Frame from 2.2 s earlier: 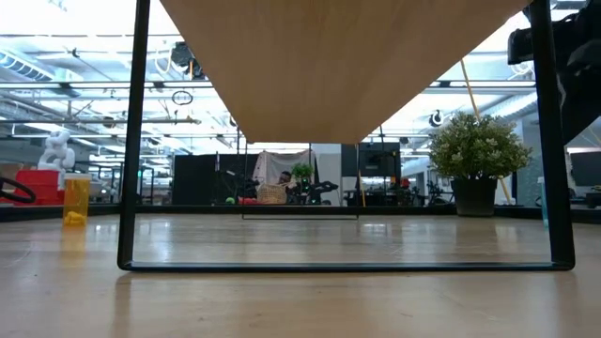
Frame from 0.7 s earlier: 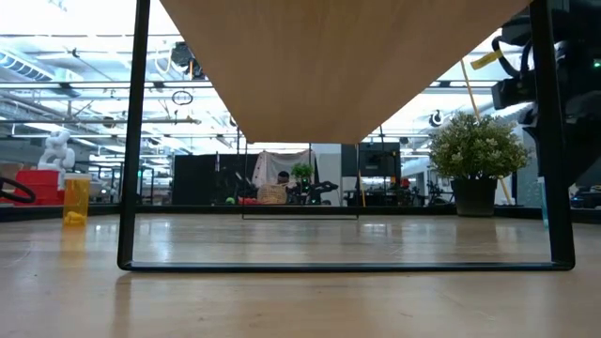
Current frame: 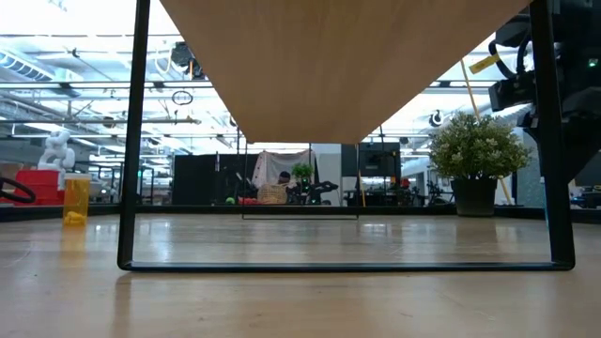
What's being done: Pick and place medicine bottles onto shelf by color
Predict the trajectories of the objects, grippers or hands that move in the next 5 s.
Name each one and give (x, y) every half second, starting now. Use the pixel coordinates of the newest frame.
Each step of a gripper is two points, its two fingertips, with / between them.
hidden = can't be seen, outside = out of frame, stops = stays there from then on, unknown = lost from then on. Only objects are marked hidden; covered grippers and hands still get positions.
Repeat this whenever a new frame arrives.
blue medicine bottle: (556, 202) (563, 196) (515, 126) (483, 69) hidden hidden hidden hidden hidden hidden hidden
right gripper: (548, 182)/(561, 187) (551, 174)/(562, 177) (512, 101)/(519, 104) (485, 47)/(492, 49) outside outside outside outside outside outside outside

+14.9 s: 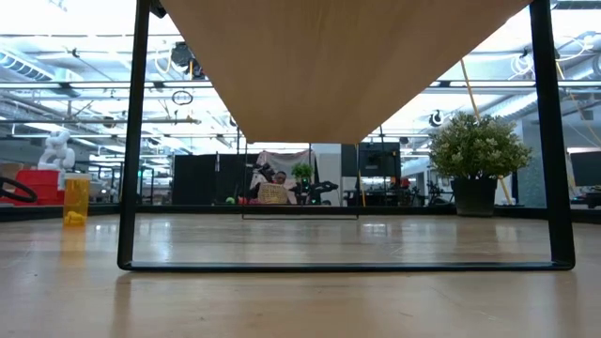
left gripper: outside outside outside outside (110, 118)/(92, 125) (90, 161)/(70, 162) (88, 174)/(69, 174) (92, 178)/(73, 177) (95, 180)/(77, 179) (98, 180)/(80, 179) (91, 189)/(73, 186)

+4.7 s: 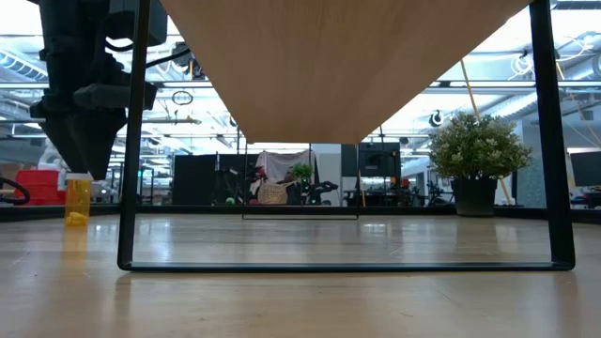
orange medicine bottle: (78, 200) (78, 200) (77, 200) (76, 200) (79, 188) (108, 72) hidden hidden hidden hidden hidden
left gripper: (99, 179)/(81, 178) (86, 195)/(69, 191) (85, 194)/(71, 190) (83, 193)/(72, 189) (84, 180)/(73, 175) outside outside outside outside outside outside

